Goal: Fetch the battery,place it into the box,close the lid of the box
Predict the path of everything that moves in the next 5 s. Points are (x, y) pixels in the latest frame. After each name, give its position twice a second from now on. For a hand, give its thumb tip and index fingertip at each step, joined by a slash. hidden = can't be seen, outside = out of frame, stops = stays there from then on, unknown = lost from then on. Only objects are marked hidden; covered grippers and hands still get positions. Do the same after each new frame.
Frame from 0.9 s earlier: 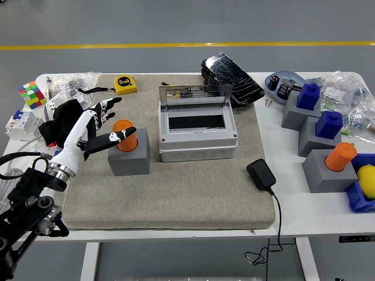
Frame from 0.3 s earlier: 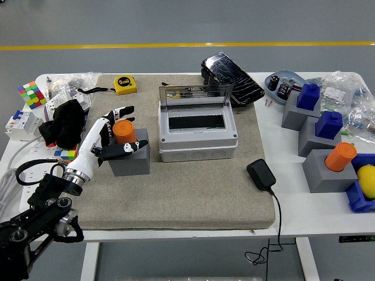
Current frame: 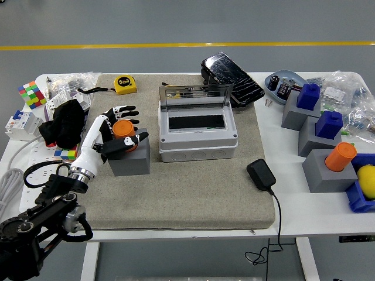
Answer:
orange cylindrical battery: (125, 135) (127, 136) (146, 120) (203, 121) (200, 117) (188, 122) (180, 124) (179, 124) (191, 123) (210, 122) (201, 123)
left robot hand: (148, 134)/(135, 108) (152, 126)/(138, 128) (177, 118)/(161, 115) (230, 141)/(224, 104) (220, 135)/(221, 101) (228, 139)/(227, 107) (241, 132)/(238, 99) (196, 125)/(189, 97) (186, 144)/(178, 122) (227, 149)/(219, 125) (251, 134)/(242, 110)

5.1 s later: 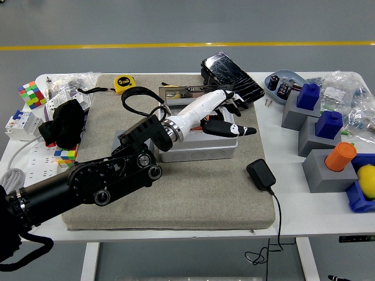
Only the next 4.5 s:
transparent box lid: (196, 96) (196, 96) (197, 99) (199, 118) stops
left robot hand: (255, 131)/(247, 107) (231, 85)/(222, 57) (223, 116)/(213, 87) (227, 139)/(220, 111) (210, 112)/(202, 84) (128, 59)/(117, 41) (71, 52)/(59, 40) (61, 53)/(49, 42) (66, 58)/(53, 46) (72, 56)/(60, 43)
right robot hand: (329, 277)/(342, 280) (329, 277)/(342, 280) (330, 279)/(343, 280) (329, 279)/(342, 280) outside (332, 278)/(345, 280) (334, 274)/(347, 280) (334, 276)/(347, 280) stops

